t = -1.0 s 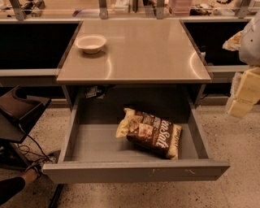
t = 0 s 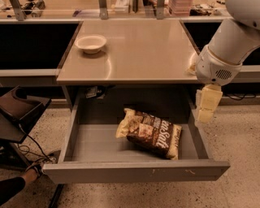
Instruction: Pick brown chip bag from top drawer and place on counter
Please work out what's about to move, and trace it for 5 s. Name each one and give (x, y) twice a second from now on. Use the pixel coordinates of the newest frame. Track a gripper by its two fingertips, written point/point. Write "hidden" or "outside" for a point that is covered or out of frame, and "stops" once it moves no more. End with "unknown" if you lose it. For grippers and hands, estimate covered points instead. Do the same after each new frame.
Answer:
brown chip bag: (149, 133) (149, 133) (149, 133) (149, 133) (149, 133) (149, 133) (150, 133) (150, 133) (151, 130) (154, 109) (154, 93)
robot gripper: (201, 124)/(187, 72) (185, 127)/(175, 77) (170, 131)/(163, 83) (154, 131)/(150, 89) (147, 135)/(144, 96) (147, 142)/(147, 106) (147, 146)/(148, 112) (146, 143)/(148, 116) (145, 136)/(147, 124) (149, 113)/(151, 103) (150, 97)/(152, 87)

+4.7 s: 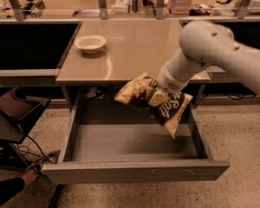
brown chip bag: (155, 102) (154, 89) (153, 76) (151, 66) (149, 61) (150, 57) (154, 55) (159, 53) stops
robot gripper: (151, 106)/(153, 96) (149, 93)/(151, 83) (148, 80)/(150, 70) (145, 70)/(148, 61) (143, 65)/(145, 56) (144, 61)/(146, 51) (147, 57)/(150, 48) (151, 54)/(154, 45) (153, 53)/(155, 44) (152, 55)/(155, 41) (149, 61)/(155, 31)

